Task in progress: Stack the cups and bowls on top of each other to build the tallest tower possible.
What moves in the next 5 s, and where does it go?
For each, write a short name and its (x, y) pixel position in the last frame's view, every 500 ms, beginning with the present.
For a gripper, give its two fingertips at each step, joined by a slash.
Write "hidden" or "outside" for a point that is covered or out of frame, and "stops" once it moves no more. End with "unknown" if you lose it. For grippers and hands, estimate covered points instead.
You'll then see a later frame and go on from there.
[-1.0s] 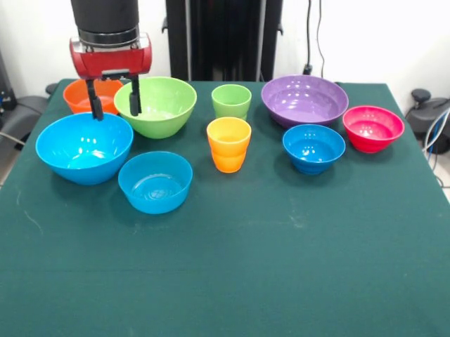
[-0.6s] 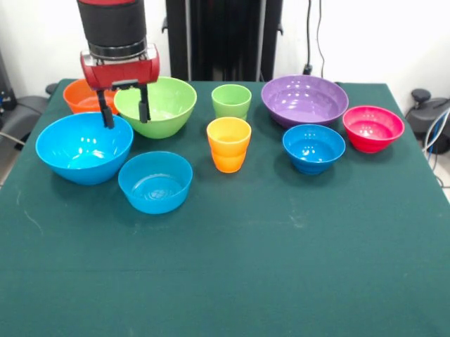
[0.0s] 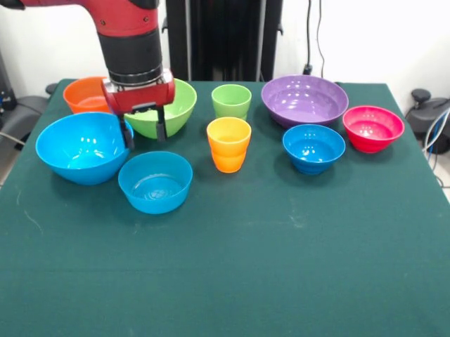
large blue bowl: (84, 148) (84, 148) (84, 148) (84, 148) (84, 148) (84, 146) (85, 142) (78, 145) (60, 156) (54, 158) (54, 158)
gripper: (162, 141)/(138, 147) (169, 146)/(145, 152) (159, 142)/(134, 147) (143, 135)/(116, 139) (141, 134)/(115, 139) (158, 141)/(135, 146) (165, 145)/(143, 149) (158, 143)/(135, 145) (138, 134)/(114, 135) (119, 131)/(94, 129) (119, 139)/(94, 138)

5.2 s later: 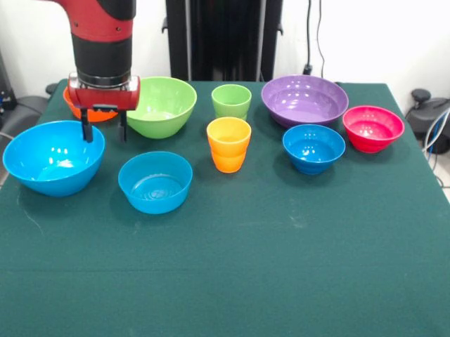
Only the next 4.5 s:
large blue bowl: (54, 158) (59, 155) (66, 151) (57, 155) (52, 156) (52, 151) (75, 136) (129, 128) (165, 125) (169, 116)
gripper: (124, 145)/(99, 144) (132, 153)/(109, 154) (115, 156)/(112, 156) (110, 156)/(109, 156) (99, 150)/(99, 150) (101, 139)/(101, 139) (141, 125)/(141, 125) (194, 118)/(194, 118) (219, 116)/(219, 116) (219, 102)/(219, 102)

